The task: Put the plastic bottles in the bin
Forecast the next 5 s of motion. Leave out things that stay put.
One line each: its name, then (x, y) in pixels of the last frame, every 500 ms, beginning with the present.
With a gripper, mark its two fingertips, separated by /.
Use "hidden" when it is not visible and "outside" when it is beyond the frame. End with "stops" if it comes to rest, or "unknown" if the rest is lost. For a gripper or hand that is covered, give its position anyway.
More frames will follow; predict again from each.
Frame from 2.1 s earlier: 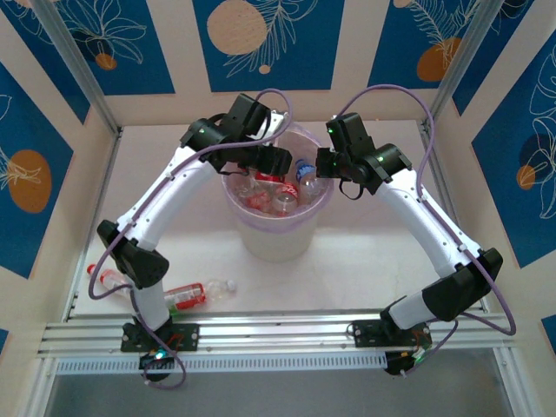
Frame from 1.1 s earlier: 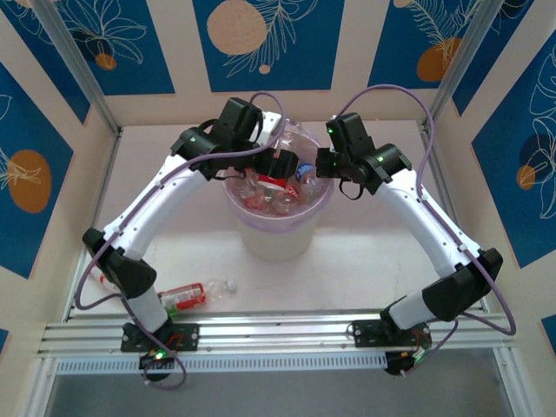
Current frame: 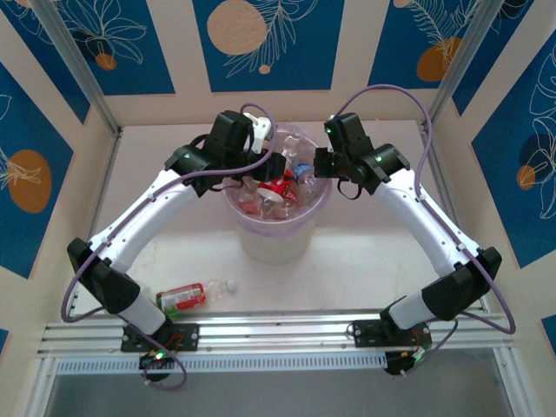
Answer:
white-capped bottle with red and green label: (195, 295) (195, 295) (195, 295) (195, 295) (195, 295) (195, 295) (194, 293) (189, 287) (189, 274) (211, 253) (213, 256)
robot's left gripper: (270, 162)/(282, 165) (273, 163)/(285, 166) (263, 161)/(289, 170) (189, 160)/(225, 161) (160, 238)/(196, 233) (171, 285)/(204, 282) (174, 293)/(208, 298) (173, 285)/(206, 291) (171, 273)/(203, 279) (182, 245)/(212, 237) (193, 258)/(221, 246)
robot's right gripper: (324, 159)/(328, 159) (324, 159)/(328, 159) (321, 158)/(328, 159) (307, 151)/(336, 154) (309, 145)/(339, 148) (317, 142)/(347, 146) (319, 141)/(349, 145) stops

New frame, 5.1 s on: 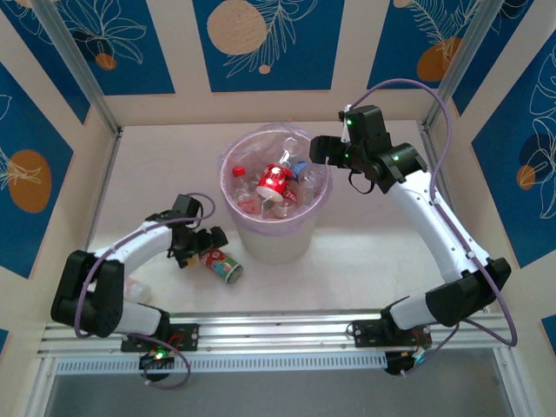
white-capped bottle with red and green label: (213, 258) (197, 224) (182, 190) (196, 138) (237, 126) (256, 144) (258, 152) (259, 155) (261, 153) (257, 155) (256, 155)
robot's left gripper: (195, 259)/(222, 246) (204, 268)/(220, 257) (185, 225)/(204, 218) (171, 132)/(191, 132) (246, 132)/(260, 136) (252, 149)/(266, 153) (253, 157)/(266, 162) (249, 157)/(272, 165) (247, 144)/(266, 150) (245, 153)/(258, 158) (244, 154)/(259, 159)
robot's right gripper: (321, 145)/(350, 149) (317, 145)/(346, 148) (317, 145)/(347, 149) (318, 145)/(347, 149) (325, 151)/(341, 154) (328, 161)/(337, 163) (327, 164)/(335, 166) (326, 163)/(333, 165) stops

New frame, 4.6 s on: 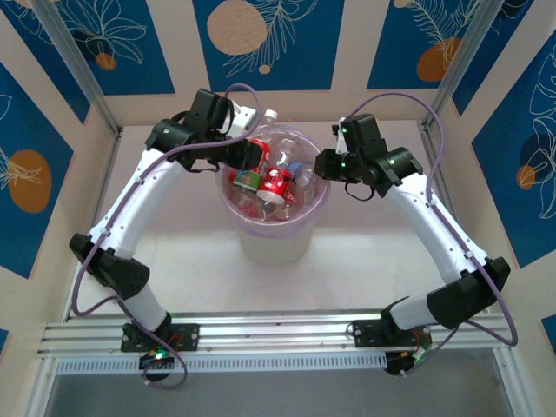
frosted bottle with red cap: (120, 283) (120, 283) (120, 283) (120, 283) (120, 283) (120, 283) (122, 273) (120, 271) (120, 269) (137, 233) (165, 174)
robot's left gripper: (244, 154)/(257, 159) (243, 154)/(260, 160) (234, 153)/(262, 163) (193, 144)/(229, 148) (115, 225)/(143, 201) (113, 273)/(129, 242) (114, 290)/(126, 259) (114, 290)/(125, 263) (114, 283)/(121, 265) (124, 243)/(130, 228) (151, 175)/(162, 164)
robot's right gripper: (323, 162)/(330, 164) (321, 161)/(330, 163) (320, 156)/(333, 159) (319, 155)/(334, 158) (315, 145)/(346, 153) (331, 138)/(359, 149) (337, 143)/(364, 154) (341, 143)/(367, 154) (341, 144)/(368, 155) (340, 144)/(367, 155) (324, 151)/(349, 160)

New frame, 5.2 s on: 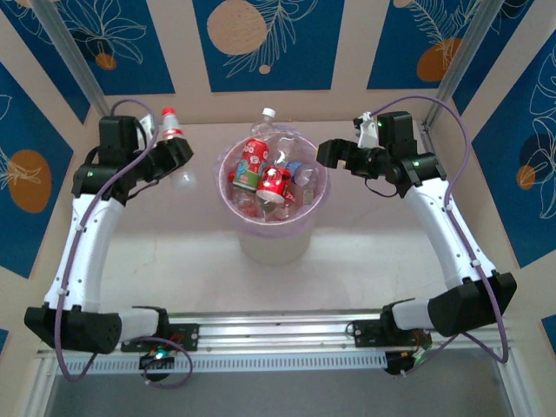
clear bottle with red cola label: (275, 176) (275, 176) (275, 176) (274, 176) (274, 176) (273, 176) (273, 176) (262, 170) (222, 168) (286, 179) (303, 178)
white-capped bottle with red and green label: (255, 154) (254, 154) (254, 154) (254, 154) (254, 154) (254, 154) (253, 154) (242, 150) (210, 147) (261, 162) (285, 163)
frosted bottle with red cap: (176, 150) (214, 164) (251, 178) (282, 190) (285, 195) (283, 195) (285, 195) (275, 186) (225, 183) (298, 209) (324, 209)
white bin with purple liner: (274, 195) (274, 195) (274, 195) (274, 195) (274, 195) (274, 195) (274, 195) (265, 193) (245, 193) (282, 199) (292, 200)
robot's left gripper: (176, 159)/(188, 151) (256, 140)/(268, 142) (273, 179)/(285, 184) (268, 179)/(288, 189) (263, 182)/(278, 189) (266, 187)/(279, 193) (258, 168)/(281, 179) (181, 160)/(216, 163) (153, 176)/(187, 172) (177, 143)/(214, 146) (178, 153)/(214, 156)
robot's right gripper: (321, 152)/(346, 160) (317, 153)/(342, 162) (328, 147)/(353, 158) (317, 152)/(342, 159) (315, 164)/(330, 165) (300, 173)/(311, 173) (301, 161)/(315, 161) (349, 150)/(379, 159) (367, 189)/(396, 200) (364, 181)/(392, 192) (353, 176)/(381, 185)

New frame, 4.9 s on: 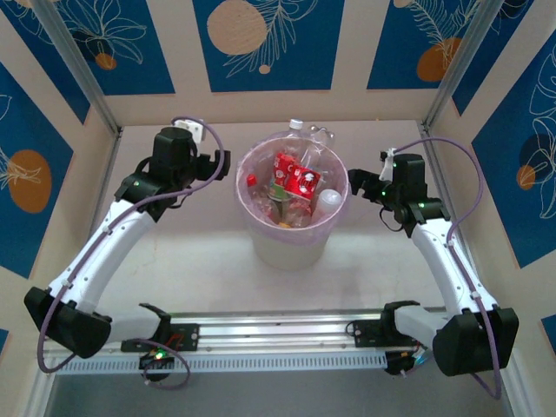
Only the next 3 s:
robot's left gripper: (183, 150)/(219, 153) (154, 195)/(188, 196) (159, 199)/(191, 198) stops
robot's right gripper: (352, 175)/(381, 185) (362, 192)/(391, 201) (361, 201)/(390, 208) (362, 191)/(391, 196) (359, 193)/(388, 197) stops

